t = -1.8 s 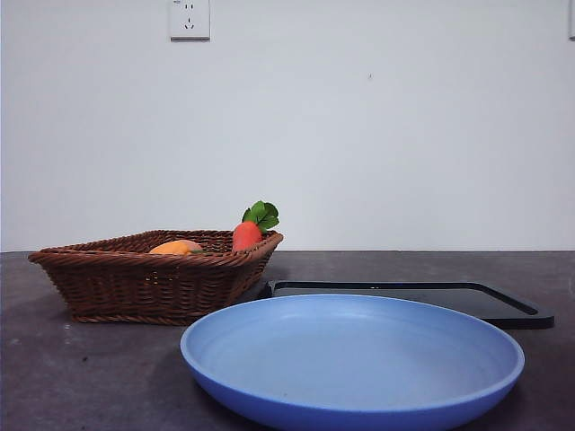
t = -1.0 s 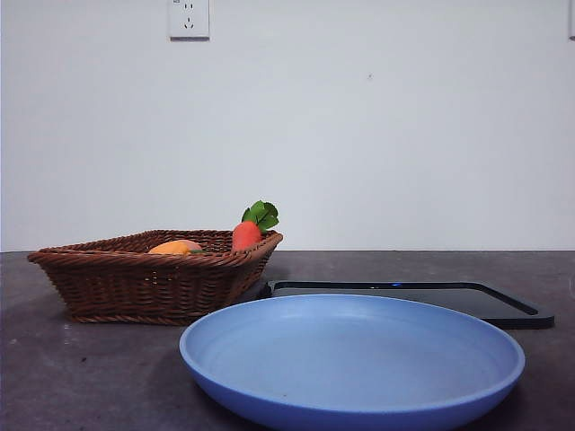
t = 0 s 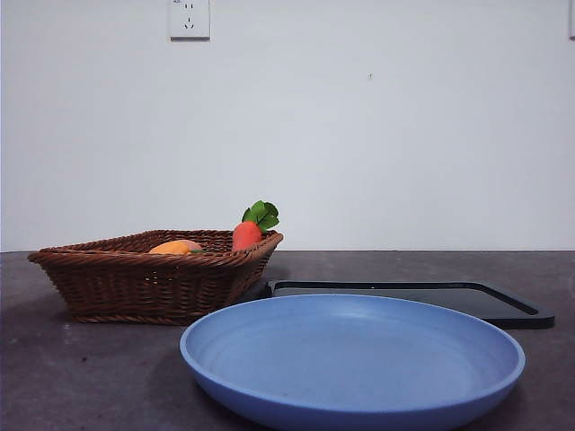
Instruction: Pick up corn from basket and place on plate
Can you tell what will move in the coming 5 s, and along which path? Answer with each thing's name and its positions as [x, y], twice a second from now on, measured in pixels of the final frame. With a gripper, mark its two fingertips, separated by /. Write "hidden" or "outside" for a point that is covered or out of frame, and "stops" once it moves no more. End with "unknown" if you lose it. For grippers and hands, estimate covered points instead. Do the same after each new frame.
blue plate: [352, 361] [352, 361] [352, 361] [361, 354] [394, 284] [434, 132] [462, 103] [435, 191] [338, 225] [354, 245] [375, 234]
orange corn cob: [171, 255] [171, 255] [171, 255] [171, 255] [171, 255] [170, 255] [162, 255] [172, 150] [322, 136] [356, 220] [383, 212]
left gripper: outside outside outside outside [49, 82]/[109, 43] [101, 211]/[164, 194] [133, 263]/[183, 260] [147, 152]/[199, 156] [288, 148]/[363, 139] [317, 222]/[397, 214] [321, 159]/[389, 123]
right gripper: outside outside [446, 265]/[496, 296] [460, 329]/[485, 337] [498, 245]/[512, 250] [534, 138]/[548, 145] outside [550, 159]/[563, 167] [447, 224]/[460, 227] [461, 234]/[476, 235] [478, 233]/[491, 235]

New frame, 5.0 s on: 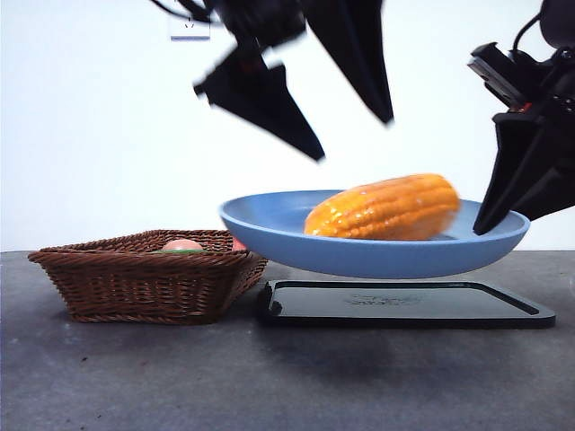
blue plate: [375, 233] [375, 248] [375, 267] [374, 284] stops
orange corn cob: [383, 211] [388, 232] [391, 257] [391, 276] stops
left gripper: [321, 159]/[389, 123] outside outside outside [211, 8]/[261, 0] [201, 13]/[252, 0] outside outside outside outside outside
right gripper: [478, 233]/[491, 234] [466, 245]/[477, 249] [457, 262]/[466, 267] [456, 255]/[475, 265] [458, 220]/[494, 239] outside outside outside outside outside outside

